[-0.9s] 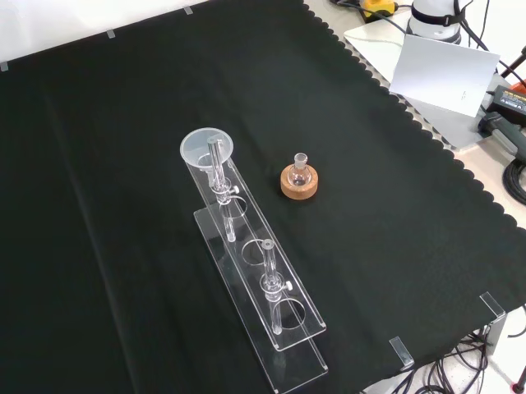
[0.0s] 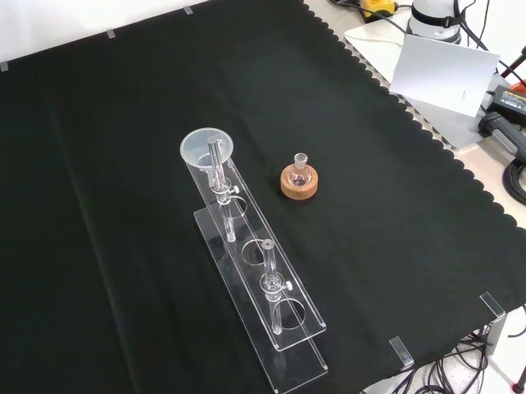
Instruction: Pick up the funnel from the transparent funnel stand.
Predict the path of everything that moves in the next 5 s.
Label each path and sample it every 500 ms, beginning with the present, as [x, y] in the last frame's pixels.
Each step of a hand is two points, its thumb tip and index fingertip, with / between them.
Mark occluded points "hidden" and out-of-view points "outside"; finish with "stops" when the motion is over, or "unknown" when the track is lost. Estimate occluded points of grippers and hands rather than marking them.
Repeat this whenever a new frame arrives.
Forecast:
five-fingered robot hand: outside outside outside outside outside [279, 114]/[180, 98] [272, 150]/[177, 136] [259, 162]/[166, 148] [257, 166]/[167, 155] [254, 170]/[168, 160] [253, 171]/[167, 159]

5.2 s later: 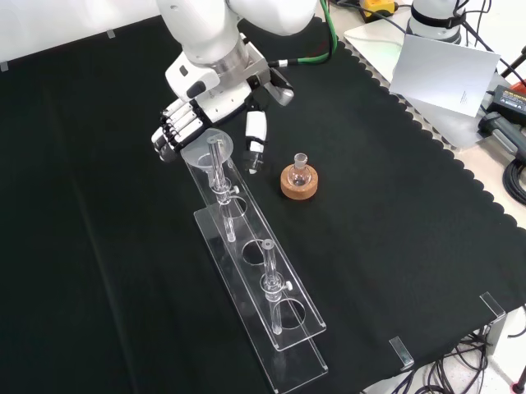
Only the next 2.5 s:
translucent plastic funnel: [207, 152] [207, 152] [207, 152] [210, 151] [214, 148] [216, 140]
five-fingered robot hand: [252, 172]/[167, 159] [251, 174]/[166, 163] [246, 176]/[168, 169] [241, 175]/[174, 168] [241, 169]/[178, 163] [243, 163]/[182, 156]

